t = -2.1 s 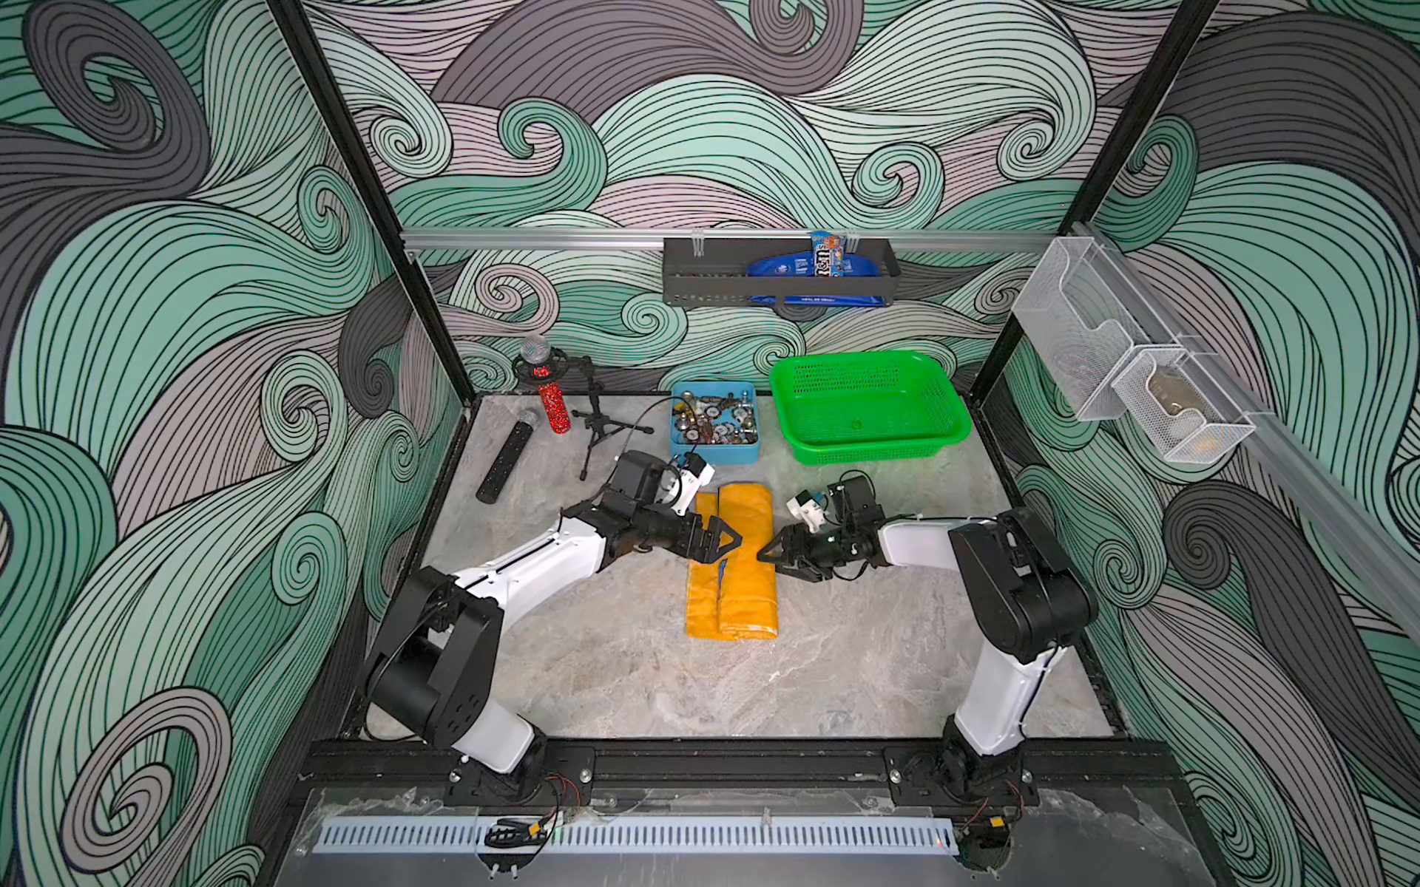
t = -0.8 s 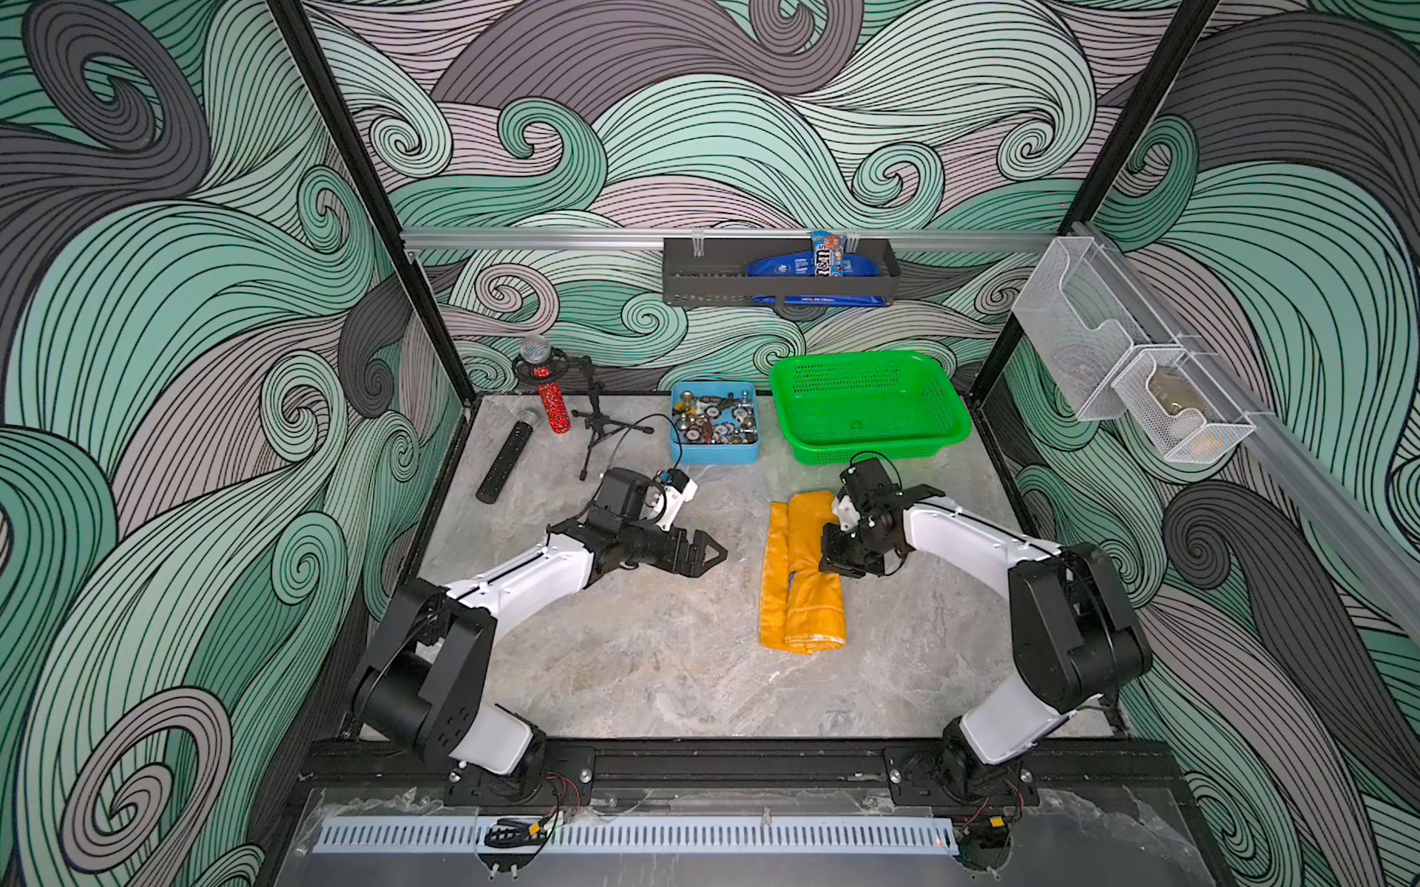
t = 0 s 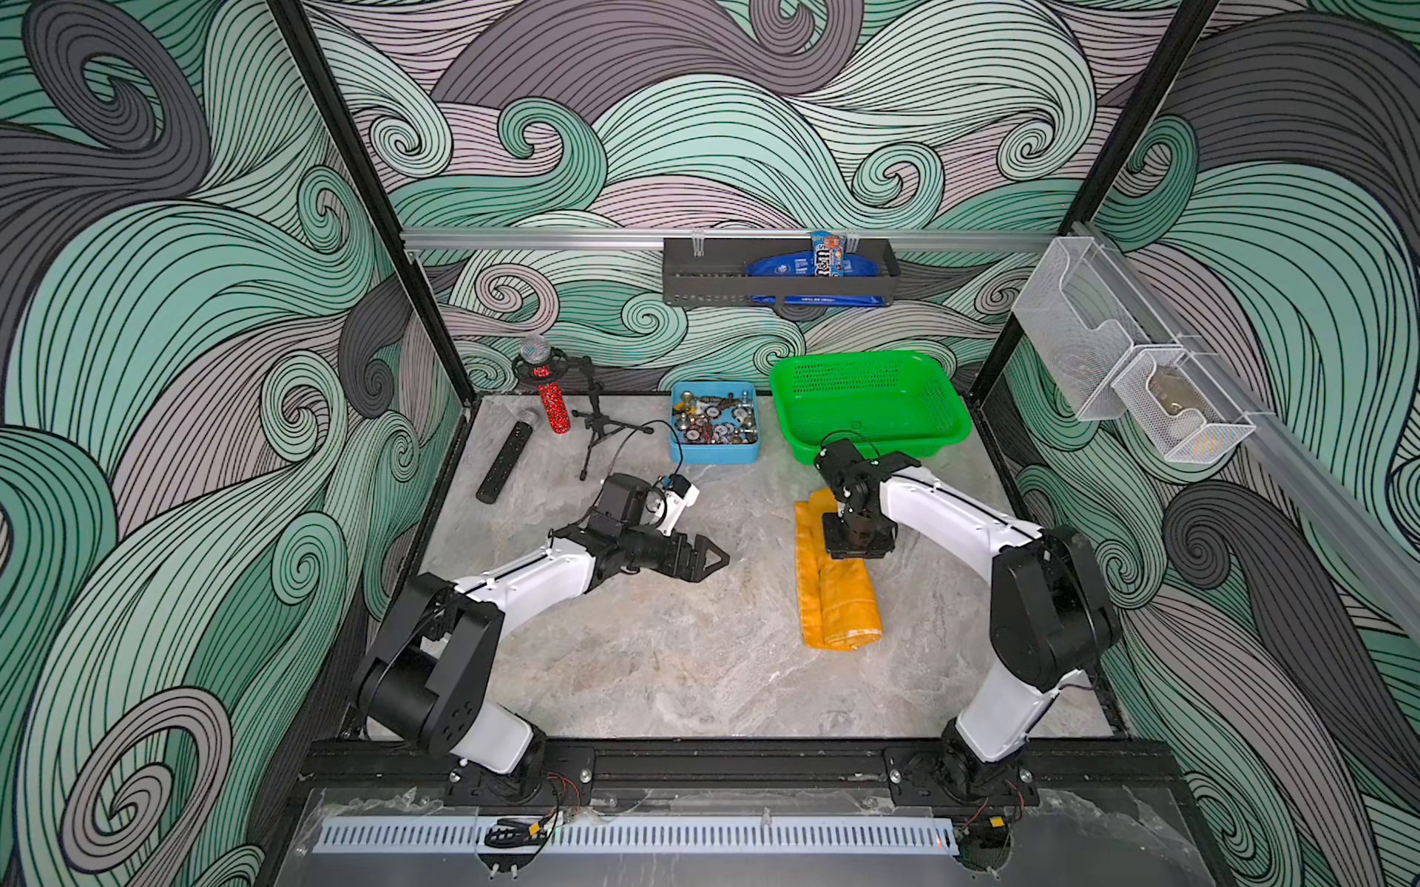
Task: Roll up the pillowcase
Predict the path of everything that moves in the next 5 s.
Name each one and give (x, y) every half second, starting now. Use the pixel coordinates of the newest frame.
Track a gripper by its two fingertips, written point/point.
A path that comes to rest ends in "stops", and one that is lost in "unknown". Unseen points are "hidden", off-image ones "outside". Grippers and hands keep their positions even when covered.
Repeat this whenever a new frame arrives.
orange pillowcase: (837, 572) (809, 576) (789, 583) (792, 585) (801, 583) stops
robot's left gripper: (692, 550)/(727, 560) (695, 552)/(730, 561) (690, 566)/(725, 571) (669, 569)/(709, 571) (660, 577)/(702, 578) stops
robot's right gripper: (839, 556)/(860, 555) (811, 558)/(832, 556) (792, 558)/(798, 557) (836, 549)/(840, 547) (830, 562)/(843, 554) (789, 580)/(808, 571) (775, 568)/(798, 564) (818, 552)/(853, 561) (814, 566)/(839, 581) (804, 566)/(815, 578) (805, 565)/(807, 567)

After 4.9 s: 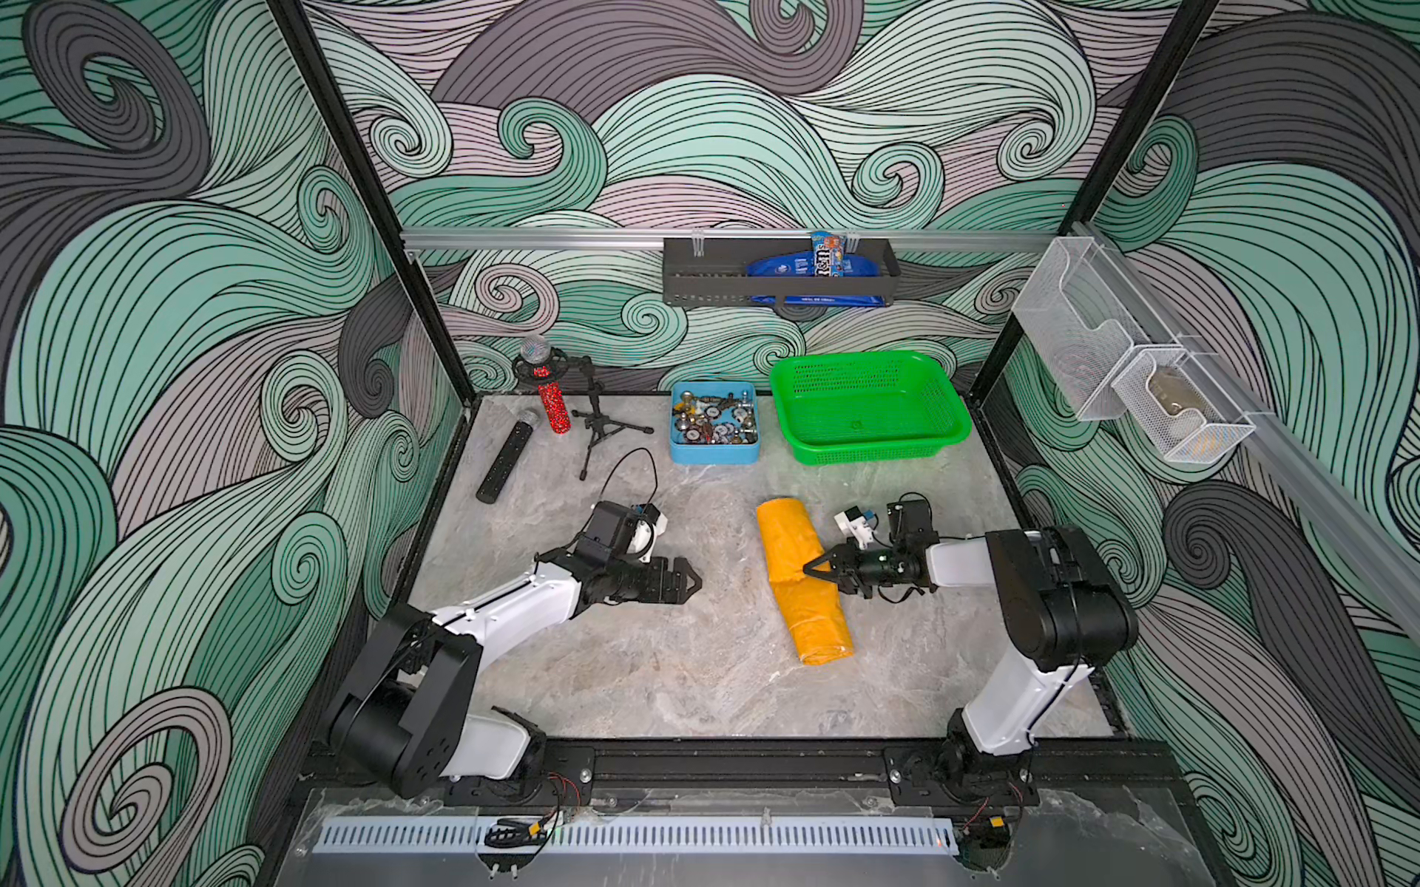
orange pillowcase: (803, 581) (828, 504) (859, 402) (851, 389) (848, 389) (852, 397) stops
robot's left gripper: (656, 585)/(700, 584) (665, 561)/(708, 560) (673, 543)/(716, 542) (673, 546)/(716, 544) (672, 546)/(715, 545) (670, 551)/(713, 549) (675, 553)/(716, 552) (678, 551)/(719, 550) (676, 551)/(717, 550) (636, 517)/(683, 515) (531, 513)/(584, 502)
robot's right gripper: (804, 570)/(806, 573) (829, 471)/(830, 474) (874, 372)/(872, 376) (863, 376)/(861, 381) (860, 373)/(857, 379) (865, 376)/(856, 398) (865, 376)/(860, 408) (853, 344)/(851, 374) (850, 371)/(850, 398) (855, 363)/(866, 395) (907, 444)/(952, 462)

